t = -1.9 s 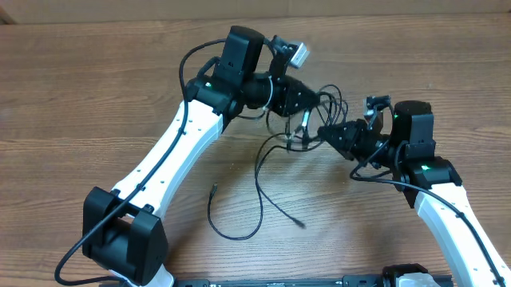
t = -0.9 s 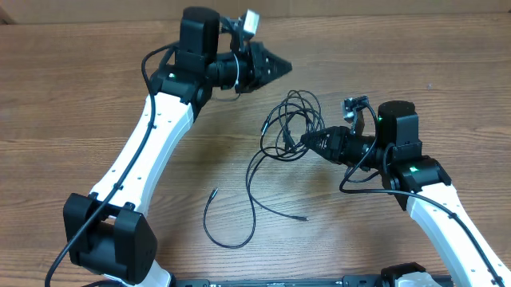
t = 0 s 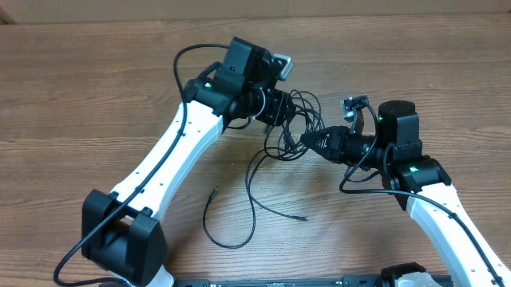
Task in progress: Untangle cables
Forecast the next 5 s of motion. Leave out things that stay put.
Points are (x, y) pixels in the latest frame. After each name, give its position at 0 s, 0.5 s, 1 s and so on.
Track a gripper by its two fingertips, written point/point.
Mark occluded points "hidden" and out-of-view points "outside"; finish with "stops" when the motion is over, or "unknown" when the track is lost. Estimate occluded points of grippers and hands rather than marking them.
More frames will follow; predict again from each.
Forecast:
black USB cable: (279, 153) (279, 153) (281, 153) (280, 152) (280, 154) (281, 158) (282, 161) (282, 165) (286, 175) (289, 176) (291, 177)
black cable with white tags: (293, 125) (295, 125) (298, 125) (298, 108) (298, 114) (298, 126) (297, 134) (294, 138) (302, 150) (307, 152) (310, 154)
black cable with silver plug: (259, 174) (259, 174) (259, 174) (258, 173) (258, 175) (258, 178) (259, 181) (259, 184) (259, 196) (263, 197) (265, 198)
robot's left gripper: (282, 106)/(293, 110) (287, 103)/(294, 105) (293, 110)/(293, 110) (300, 53)/(300, 54) (271, 59)/(288, 62) (282, 96)/(299, 104) (286, 103)/(300, 109) (297, 112)/(306, 116) (282, 114)/(289, 117) (291, 105)/(305, 112) (305, 128)/(316, 136)
robot's right gripper: (304, 139)/(304, 139) (304, 138)/(304, 138) (303, 139)/(303, 139) (304, 141)/(304, 141) (304, 141)/(304, 141) (303, 140)/(303, 140) (297, 139)/(297, 139) (296, 141)/(296, 141) (323, 187)/(331, 193) (341, 163)/(360, 177) (346, 166)/(364, 179)

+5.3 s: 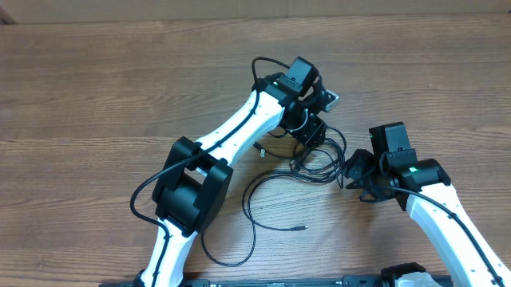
black USB cable: (291, 177) (291, 177) (291, 176) (291, 176) (287, 170) stops
black cable with white tags: (310, 154) (310, 154) (310, 151) (310, 147) (311, 131) (311, 121) (311, 121) (279, 110) (257, 116) (267, 134) (267, 134)
robot's left gripper: (314, 134)/(324, 142) (319, 135)/(329, 143) (322, 145)/(326, 149) (325, 133)/(325, 133) (330, 92)/(330, 92) (326, 74)/(326, 74) (335, 69)/(335, 69) (204, 23)/(204, 23) (156, 60)/(176, 45) (245, 92)/(280, 87) (296, 123)/(323, 129)
robot's right gripper: (347, 168)/(365, 181) (347, 170)/(365, 183) (347, 170)/(365, 183) (345, 168)/(364, 181) (326, 142)/(343, 153) (313, 132)/(326, 141) (322, 125)/(335, 136) (335, 155)/(351, 167) (335, 151)/(353, 165) (361, 145)/(381, 161) (380, 141)/(402, 160)

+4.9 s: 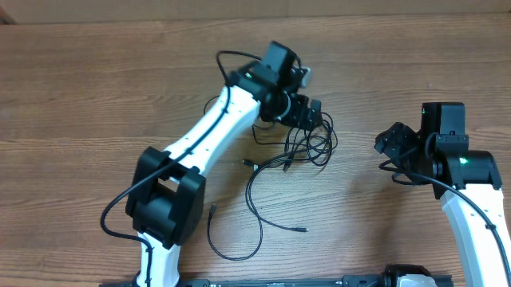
black USB cable: (287, 167) (287, 167) (281, 104) (285, 66) (267, 120) (267, 142) (275, 128) (278, 128) (278, 128) (281, 118) (288, 95)
black cable with white tags: (267, 134) (267, 134) (257, 92) (282, 86) (265, 155) (263, 164) stops
black cable with silver plug: (265, 189) (265, 189) (267, 132) (287, 73) (267, 100) (249, 124) (248, 130) (248, 130) (248, 130) (249, 130) (252, 131)
robot's left gripper: (290, 116)/(321, 122) (311, 135)/(312, 135) (287, 25)/(287, 25) (298, 13)/(298, 13) (262, 62)/(262, 62) (217, 59)/(254, 70) (204, 73)/(248, 81) (242, 101)/(278, 108) (287, 122)/(312, 136) (295, 136)/(298, 137) (298, 18)/(299, 18)
robot's right gripper: (380, 140)/(402, 158) (380, 143)/(402, 162) (367, 131)/(389, 147) (326, 105)/(343, 105) (319, 107)/(337, 105) (332, 131)/(358, 140) (336, 132)/(363, 141) (336, 132)/(363, 141) (340, 134)/(367, 143) (355, 139)/(384, 151) (356, 141)/(385, 154)

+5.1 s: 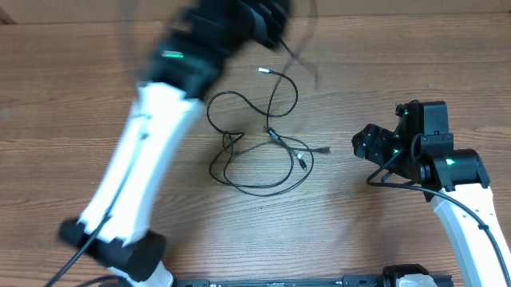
black USB cable: (289, 92) (120, 69) (81, 101) (121, 141) (127, 136) stops
black cable with white tags: (266, 164) (265, 158) (265, 158) (265, 158) (265, 158) (265, 158) (265, 158) (254, 145) (194, 104) (104, 79) (58, 101)
black cable with silver plug: (252, 132) (251, 128) (251, 128) (251, 128) (251, 128) (251, 128) (251, 128) (246, 121) (232, 106) (224, 107) (219, 115)
robot's left gripper: outside outside (15, 11)/(16, 10) (87, 59)/(124, 38) (205, 107)/(234, 102) (224, 127)/(244, 125) (222, 131)/(235, 130) (232, 122)/(232, 122) (147, 2)/(148, 2) outside outside

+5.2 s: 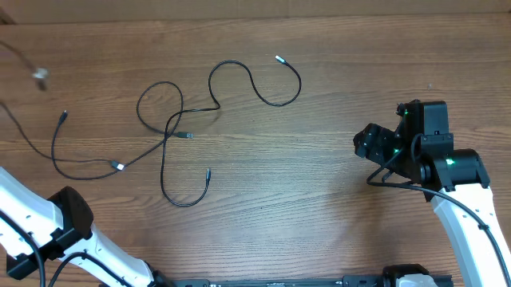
black cable with white tags: (36, 112) (64, 128) (84, 140) stops
black cable with silver plug: (217, 120) (217, 120) (217, 120) (217, 120) (217, 120) (217, 120) (207, 118) (155, 110) (102, 101) (85, 108) (84, 107)
robot's left gripper: outside outside (122, 24)/(170, 21) (186, 86)/(221, 92) (195, 113)/(211, 115) (209, 124)/(209, 124) (180, 86)/(180, 86) outside (46, 28)/(47, 28) (16, 38)/(62, 21) (71, 67)/(118, 50)

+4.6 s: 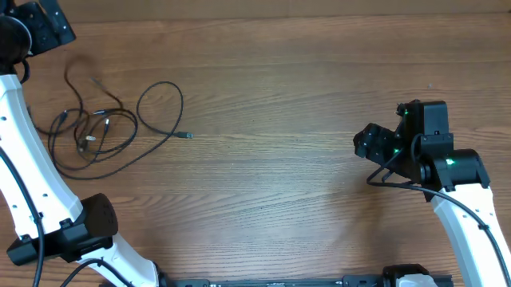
robot's left gripper: (13, 42)/(65, 22) (92, 73)/(138, 59) (120, 143)/(165, 132) (105, 176)/(154, 165) (111, 209)/(160, 197) (111, 209)/(160, 197) (111, 210)/(160, 197) (111, 210)/(160, 197) (111, 210)/(160, 197) (111, 210)/(160, 197) (108, 205)/(158, 192)
robot's right gripper: (358, 140)/(388, 153) (349, 148)/(387, 159) (367, 155)/(409, 166) (379, 172)/(422, 180) (379, 172)/(422, 180) (392, 154)/(440, 154) (384, 160)/(428, 163) (388, 150)/(432, 151) (376, 157)/(417, 160) stops

